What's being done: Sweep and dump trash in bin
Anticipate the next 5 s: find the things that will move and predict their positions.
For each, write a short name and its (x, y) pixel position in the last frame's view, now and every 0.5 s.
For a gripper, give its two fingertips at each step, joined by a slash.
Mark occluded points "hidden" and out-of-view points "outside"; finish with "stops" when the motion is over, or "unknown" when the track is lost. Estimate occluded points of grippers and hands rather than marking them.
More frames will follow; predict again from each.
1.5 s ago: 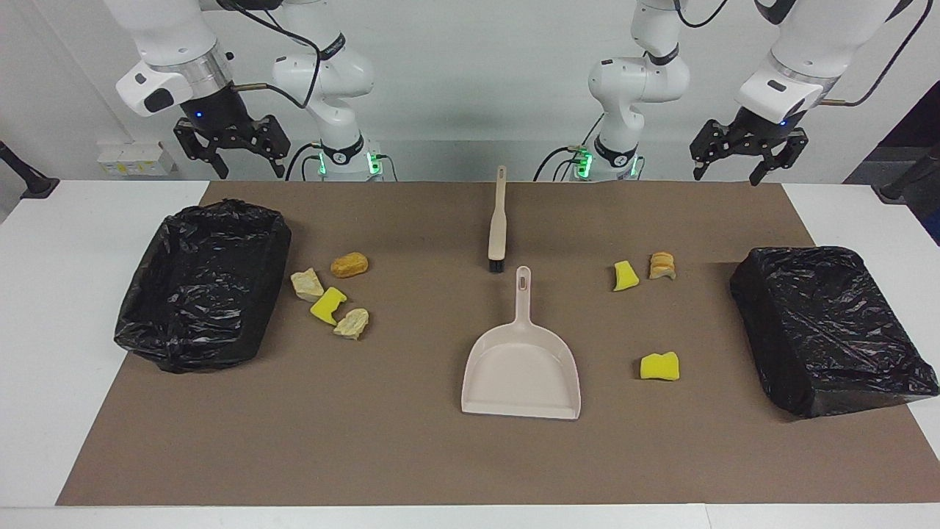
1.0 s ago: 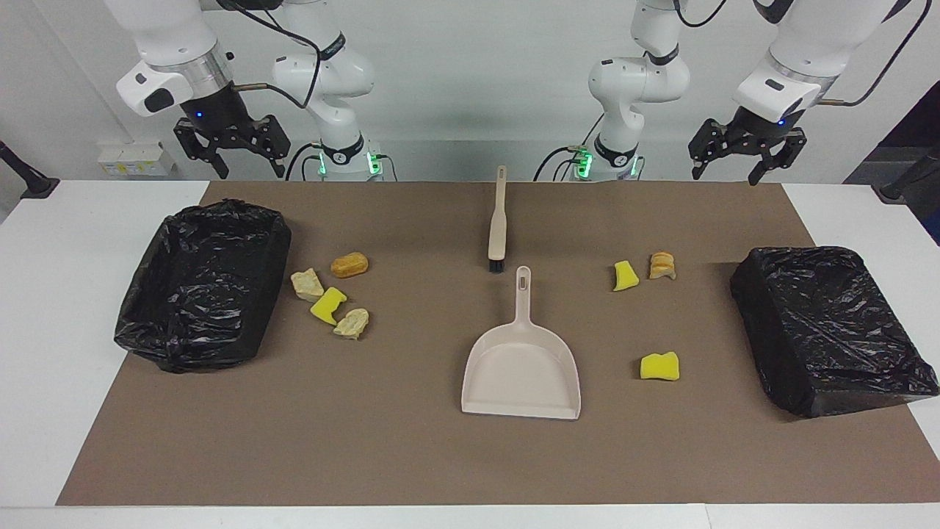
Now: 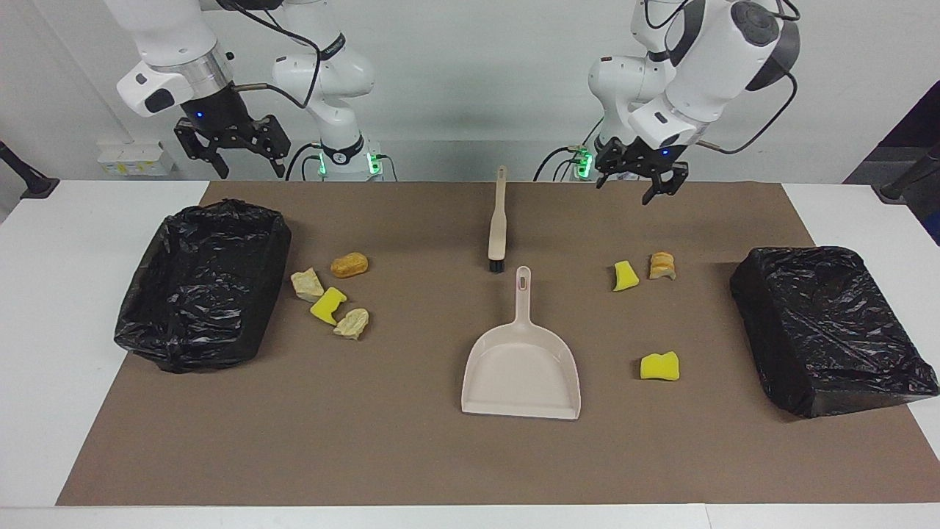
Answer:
beige hand brush: (498, 223) (498, 223) (498, 223) (498, 223) (498, 223) (500, 223) (511, 219) (547, 204) (583, 210) (643, 238) (694, 251)
robot's left gripper: (602, 186)/(645, 201) (543, 191)/(582, 207) (505, 195)/(540, 209) (485, 187)/(517, 198) (492, 192)/(509, 198) (494, 194)/(508, 198) (505, 190)/(514, 193) (544, 166)/(555, 167) (575, 176)/(586, 176) (628, 201)/(640, 201) (680, 210)/(691, 210)
robot's right gripper: (228, 175)/(280, 174) (231, 174)/(283, 173) (249, 179)/(300, 176) (312, 215)/(361, 206) (420, 270)/(463, 267) (492, 277)/(531, 280) (490, 291)/(529, 292) (497, 294)/(532, 293) (504, 296)/(525, 295) (507, 296)/(521, 295) (495, 296)/(508, 293)

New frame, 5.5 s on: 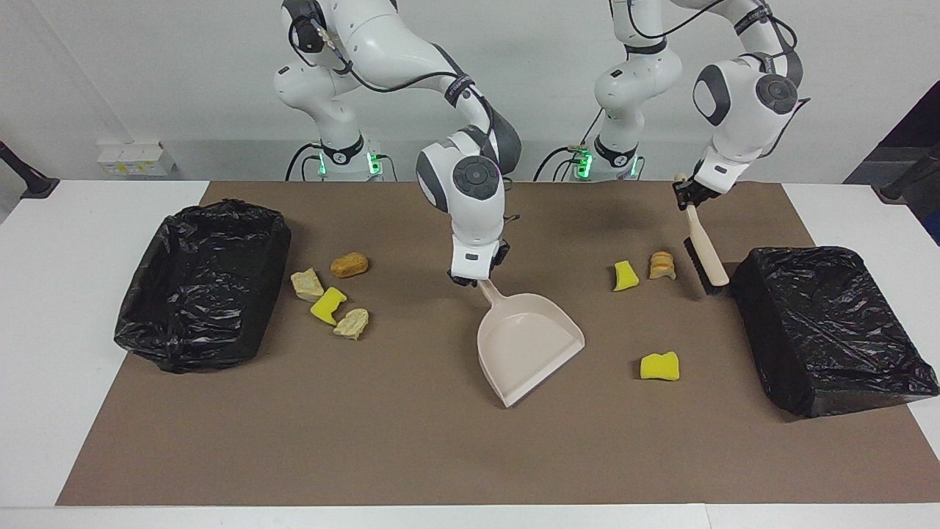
beige dustpan: (526, 336) (529, 309) (529, 304) (525, 306) (491, 307) (479, 283) (472, 270) (489, 269) (495, 269) stops
beige hand brush: (701, 241) (669, 242) (624, 255) (582, 264) (592, 274) (651, 292) (670, 309) (611, 300) (554, 276) (528, 254) (553, 244)
yellow and green sponge piece: (626, 275) (626, 275) (594, 273) (560, 265) (549, 266) (533, 259) (523, 254) (535, 258) (542, 259) (546, 253) (555, 255)
striped croissant piece: (662, 266) (657, 267) (615, 276) (582, 279) (576, 287) (580, 287) (582, 287) (581, 284) (574, 277) (566, 272) (567, 272)
yellow and green sponge piece: (660, 366) (660, 366) (660, 366) (660, 366) (660, 366) (660, 366) (658, 367) (600, 353) (538, 324) (502, 298) (499, 292)
robot's left gripper: (682, 208)/(692, 206) (644, 214)/(653, 211) (599, 227)/(609, 224) (561, 232)/(570, 230) (562, 240)/(572, 238) (636, 253)/(647, 251) (653, 274)/(663, 274) (597, 266)/(607, 266) (549, 240)/(559, 242) (531, 217)/(541, 220) (543, 205)/(553, 206)
robot's right gripper: (474, 284)/(485, 277) (469, 274)/(477, 264) (466, 275)/(473, 264) (463, 277)/(469, 266) (425, 287)/(431, 275) (433, 262)/(435, 249) (411, 260)/(415, 248) (432, 249)/(436, 238) (439, 243)/(445, 232) stops

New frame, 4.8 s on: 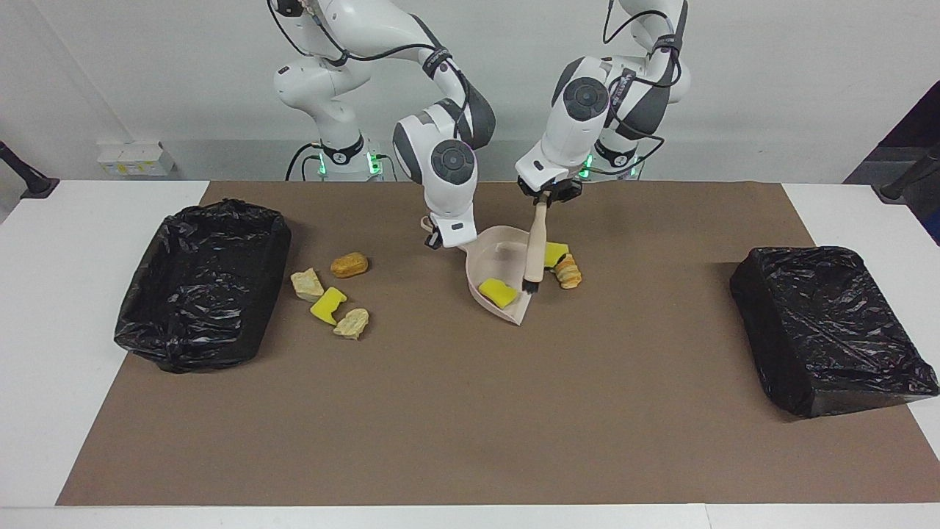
beige dustpan: (496, 269) (498, 266) (498, 263) (493, 257) (493, 257) (493, 269) (484, 285) (452, 292) (365, 282) (252, 255) (168, 235)
beige hand brush: (536, 242) (576, 247) (593, 248) (544, 242) (538, 239) (573, 247) (585, 250) (563, 245) (544, 239) (529, 236) (519, 232)
yellow and green sponge piece: (555, 254) (554, 255) (540, 255) (492, 254) (486, 253) (482, 263) (473, 276) (443, 284) (358, 275) (249, 247) (193, 235)
striped croissant piece: (567, 272) (567, 272) (559, 272) (526, 271) (508, 268) (503, 280) (493, 294) (467, 299) (384, 287) (275, 261) (242, 254)
yellow and green sponge piece: (498, 292) (500, 291) (500, 287) (497, 280) (487, 275) (479, 285) (467, 299) (440, 308) (357, 301) (247, 274) (184, 259)
robot's left gripper: (536, 204)/(547, 206) (580, 220)/(590, 218) (572, 215)/(582, 214) (526, 205)/(536, 206) (527, 206)/(537, 207) (562, 209)/(573, 209) (575, 216)/(586, 216) (548, 209)/(559, 208) (529, 205)/(539, 204) (512, 205)/(522, 204) (505, 200)/(515, 200)
robot's right gripper: (440, 241)/(447, 230) (442, 240)/(448, 229) (443, 239)/(448, 228) (436, 238)/(440, 227) (436, 238)/(440, 227) (438, 235)/(445, 225) (429, 249)/(438, 240) (388, 265)/(395, 254) (290, 259)/(297, 247) (164, 231)/(172, 218) (74, 208)/(83, 195)

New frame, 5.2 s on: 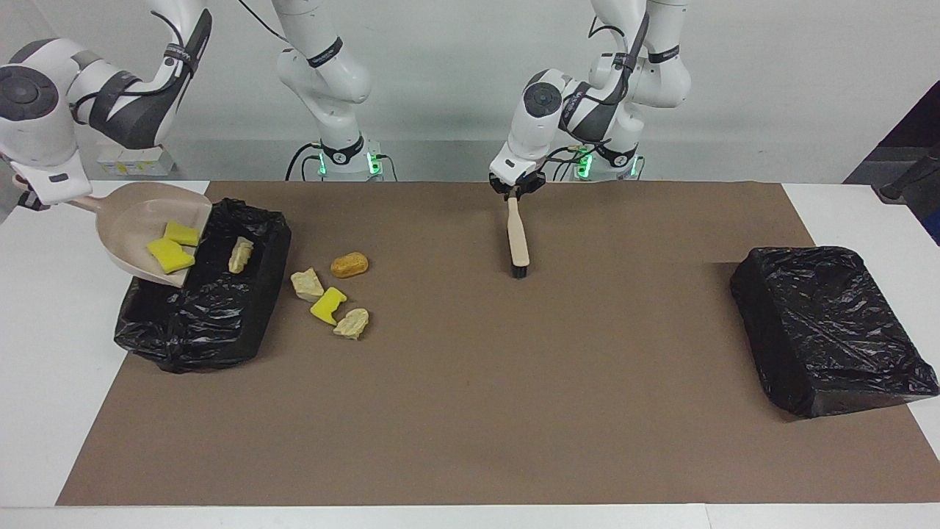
beige dustpan: (145, 229) (125, 222) (143, 219) (210, 228) (297, 270) (372, 313) (443, 345) (504, 354) (522, 358) stops
yellow and green sponge piece: (182, 234) (209, 235) stops
yellow and green sponge piece: (170, 256) (206, 260) stops
robot's left gripper: (505, 200)/(515, 200) (505, 200)/(515, 200) (506, 200)/(515, 200) (506, 207)/(516, 207) (502, 208)/(521, 207) (525, 218)/(561, 217) (603, 235)/(643, 233) (665, 242)/(709, 241) (677, 227)/(725, 227) (689, 230)/(736, 228) (692, 227)/(739, 225)
robot's right gripper: (50, 201)/(58, 188) (24, 197)/(31, 182) (19, 188)/(26, 173) (119, 203)/(126, 188) (254, 228)/(265, 216) (315, 249)/(330, 242) (423, 274)/(438, 270) (506, 285)/(519, 282) (505, 296)/(519, 294) (496, 299)/(523, 295) (419, 278)/(463, 274)

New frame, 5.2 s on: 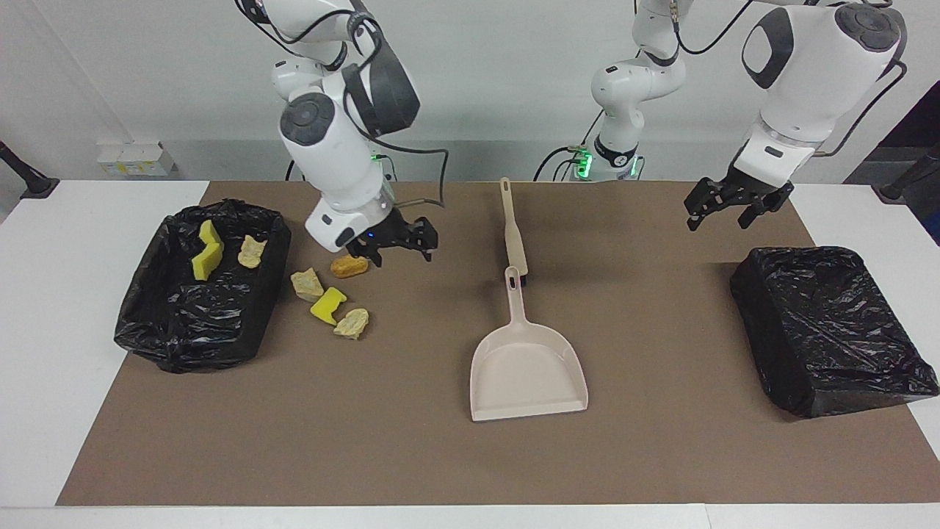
beige dustpan: (527, 361) (527, 361) (527, 361) (527, 361) (527, 361) (527, 361) (527, 361) (527, 362) (539, 369) (602, 391) (667, 395)
robot's left gripper: (695, 227)/(742, 224) (699, 208)/(747, 204) (703, 196)/(751, 193) (700, 195)/(749, 193) (630, 237)/(678, 239) (543, 284)/(587, 286) (500, 294)/(540, 295) (501, 294)/(525, 295) (518, 301)/(532, 301) (581, 316)/(596, 316) (666, 317)/(683, 321)
robot's right gripper: (379, 263)/(425, 258) (275, 222)/(327, 219) (234, 185)/(286, 185) (232, 187)/(283, 188) (249, 185)/(300, 184) (251, 183)/(301, 182) (258, 182)/(308, 180) (257, 179)/(307, 177) (258, 176)/(308, 174) (310, 172)/(358, 165) (422, 170)/(465, 164)

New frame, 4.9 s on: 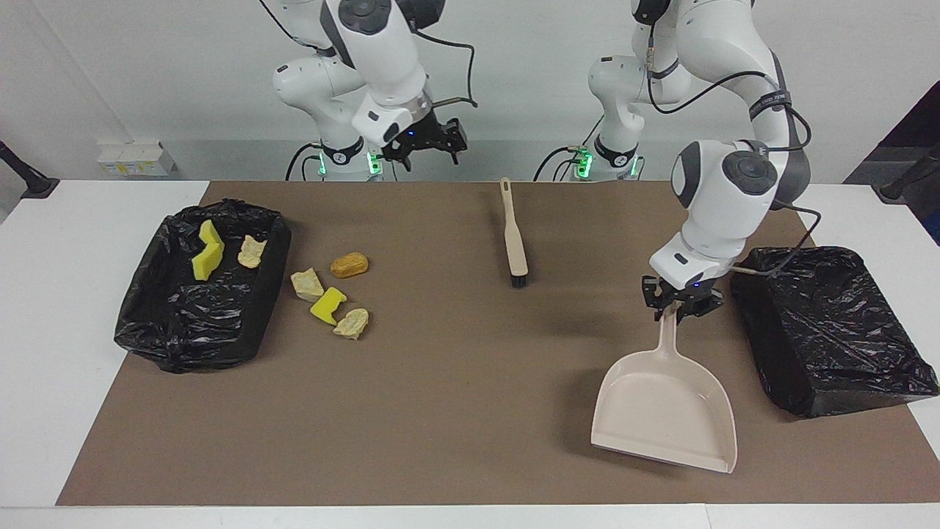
beige dustpan: (665, 398) (680, 377) (659, 349) (653, 341) (646, 331) (635, 331) (575, 335) (519, 327) stops
beige hand brush: (514, 237) (514, 237) (514, 237) (514, 237) (510, 237) (491, 232) (397, 245) (313, 265) (289, 264) (296, 264) (332, 269)
pale bread chunk: (307, 284) (307, 284) (307, 284) (307, 284) (307, 284) (307, 284) (307, 284) (307, 284) (301, 286) (303, 289) (335, 292)
yellow and green sponge piece: (327, 304) (327, 304) (327, 304) (327, 304) (327, 304) (327, 304) (327, 304) (327, 304) (327, 304) (331, 305) (350, 309)
robot's left gripper: (657, 318)/(673, 321) (712, 305)/(727, 313) (721, 299)/(731, 311) (716, 297)/(726, 309) (719, 296)/(727, 309) (707, 303)/(713, 316) (643, 301)/(650, 314) (581, 293)/(587, 305) stops
robot's right gripper: (406, 168)/(450, 161) (475, 195)/(512, 191) (491, 212)/(526, 212) (491, 205)/(523, 204) (502, 206)/(512, 206) (482, 198)/(492, 198) (399, 202)/(410, 205) (320, 222)/(331, 225) (291, 222)/(302, 225) (297, 227)/(308, 229) (336, 232)/(346, 234)

